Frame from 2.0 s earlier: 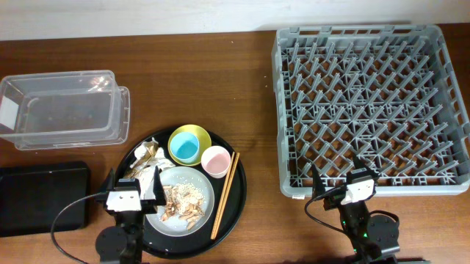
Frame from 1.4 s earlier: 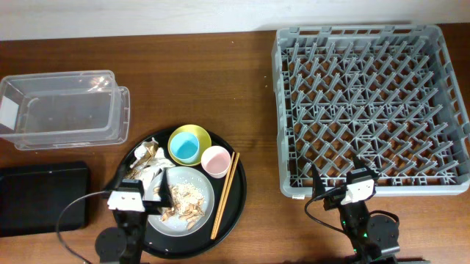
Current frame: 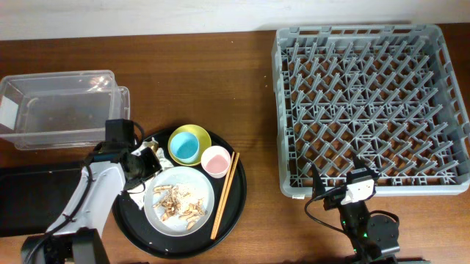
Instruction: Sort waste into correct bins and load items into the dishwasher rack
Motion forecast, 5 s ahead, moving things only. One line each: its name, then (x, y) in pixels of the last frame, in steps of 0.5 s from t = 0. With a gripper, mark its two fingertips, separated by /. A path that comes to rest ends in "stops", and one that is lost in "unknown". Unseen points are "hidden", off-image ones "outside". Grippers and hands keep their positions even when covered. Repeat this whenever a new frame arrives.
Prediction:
large crumpled white napkin: (142, 185) hidden hidden (50, 123) stops
gold wrapper: (137, 168) (137, 168) (137, 168) (137, 168) (137, 168) (143, 177) (145, 176) (124, 138) (42, 70) (82, 123) (82, 123)
robot's left gripper: (150, 170)/(150, 170) (111, 137)/(111, 137) (25, 98)/(40, 86) (131, 163)/(147, 155) (139, 164)/(156, 163) (144, 164)/(145, 164) (142, 173)/(152, 172) (137, 156)/(137, 156) (30, 91)/(58, 66) (121, 166)/(145, 151) (138, 170)/(154, 160)

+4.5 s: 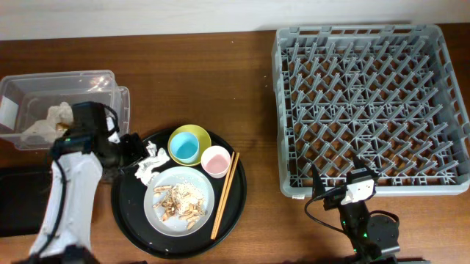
small crumpled white napkin: (151, 162) (151, 165) hidden hidden (90, 109) stops
pink cup: (216, 161) (216, 161) (216, 161) (216, 161) (216, 161) (216, 161) (216, 161) (216, 161) (216, 161) (264, 126) (312, 91)
robot's left gripper: (121, 166)/(145, 151) (138, 170)/(154, 160) (134, 146)/(134, 146) (37, 105)/(65, 84) (95, 183)/(130, 158) (55, 227)/(82, 184) stops
robot's right gripper: (314, 166)/(352, 156) (314, 166)/(352, 156) (314, 166)/(352, 156) (314, 166)/(352, 156) (314, 166)/(352, 156) (314, 166)/(352, 156) (316, 163)/(327, 150) (205, 171)/(234, 149) (199, 174)/(208, 165) (222, 121)/(222, 120) (319, 77)/(319, 77)

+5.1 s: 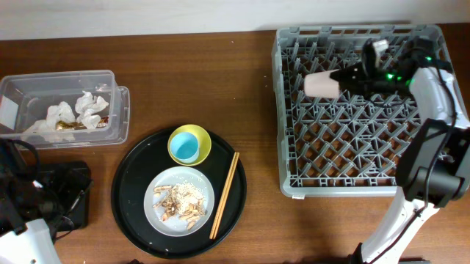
pink cup: (322, 84) (330, 99) (338, 114) stops
light blue cup: (184, 147) (184, 147) (184, 147) hidden hidden (321, 65) (319, 72) (320, 78) (323, 75) (324, 63) (321, 59)
robot's right gripper: (330, 76)/(330, 76) (336, 88)/(336, 89) (387, 81)/(391, 86) (166, 145)/(175, 135) (175, 159)/(179, 155) (330, 46)/(330, 46) (337, 62)/(337, 65) (322, 61)/(335, 64) (343, 68)/(344, 68) (329, 56)/(329, 56) (327, 54)/(327, 54)

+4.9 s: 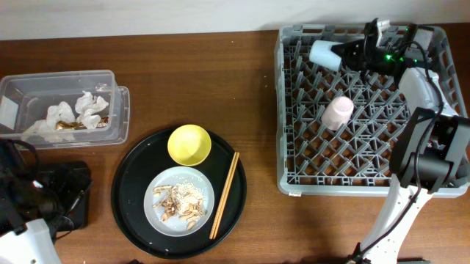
pink cup: (338, 114) (338, 114) (338, 114) (338, 114) (338, 114) (334, 114) (327, 114) (322, 114) stops
light blue cup: (325, 55) (328, 67) (336, 77) (337, 78) (337, 79) hidden hidden (320, 82) stops
yellow bowl: (189, 144) (189, 144) (189, 144) (189, 144) (189, 144) (189, 144) (189, 144) (189, 144) (189, 144) (207, 132) (319, 46)
grey dishwasher rack: (372, 111) (372, 111) (372, 111) (372, 111) (372, 111) (369, 111) (362, 111) (357, 111) stops
robot's right gripper: (332, 50)/(332, 50) (340, 62)/(339, 64) (356, 49)/(357, 49) (355, 75)/(355, 75) (274, 99)/(290, 98) (284, 125)/(286, 124) (266, 116)/(270, 116) (237, 78)/(270, 81) (166, 158)/(184, 149) (176, 156)/(176, 156) (325, 35)/(325, 35)

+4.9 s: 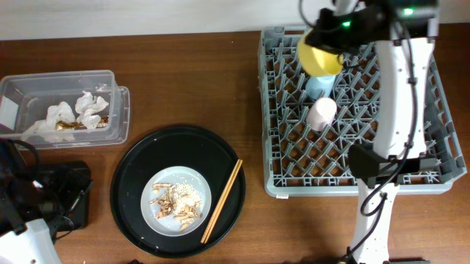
yellow bowl: (320, 54) (315, 18) (317, 45) (317, 50) (320, 52) (324, 54) stops
pale grey plate: (175, 201) (175, 201) (175, 201) (175, 201) (175, 201) (175, 201) (175, 201) (175, 201) (175, 201) (175, 201) (163, 192)
rice and food scraps: (177, 204) (177, 204) (177, 204) (177, 204) (177, 204) (177, 204) (177, 204) (177, 204) (177, 204) (177, 204) (166, 197)
robot's left gripper: (55, 228)/(82, 185) (55, 228)/(82, 185) (55, 228)/(82, 185) (55, 228)/(82, 185) (55, 228)/(82, 185) (55, 228)/(82, 185) (55, 228)/(82, 185) (55, 228)/(82, 185) (142, 185)/(177, 170) (198, 173)/(211, 169) (200, 185)/(200, 185)
robot's right gripper: (301, 43)/(301, 43) (308, 13)/(308, 14) (331, 21)/(334, 44) (298, 32)/(298, 32) (351, 50)/(351, 50) (344, 53)/(344, 53) (314, 100)/(317, 101) (306, 116)/(344, 125) (381, 112)/(414, 135) stops

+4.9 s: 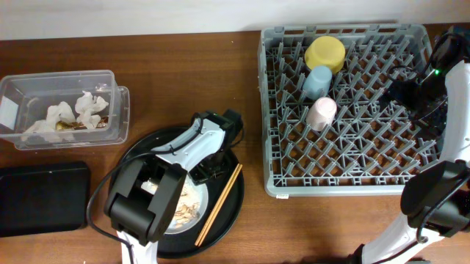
pale grey plate: (173, 199) (127, 167) (60, 170) (20, 183) (22, 172) (142, 171) (181, 182) (184, 185) (184, 185) (184, 185) (230, 80)
rice and food scraps: (175, 203) (130, 172) (59, 182) (41, 209) (39, 207) stops
robot's left gripper: (201, 182)/(203, 182) (160, 160)/(160, 160) (76, 138)/(76, 138) outside outside (180, 145)/(180, 145) (173, 168)/(193, 163) (64, 184)/(95, 149) stops
robot's right gripper: (381, 112)/(414, 135) (381, 112)/(414, 135) (381, 112)/(414, 135) (381, 111)/(414, 135) (381, 112)/(414, 135) (381, 112)/(414, 135) (382, 112)/(414, 135) (324, 103)/(352, 124) (202, 166)/(218, 156) (208, 174)/(218, 170) (273, 72)/(273, 72)

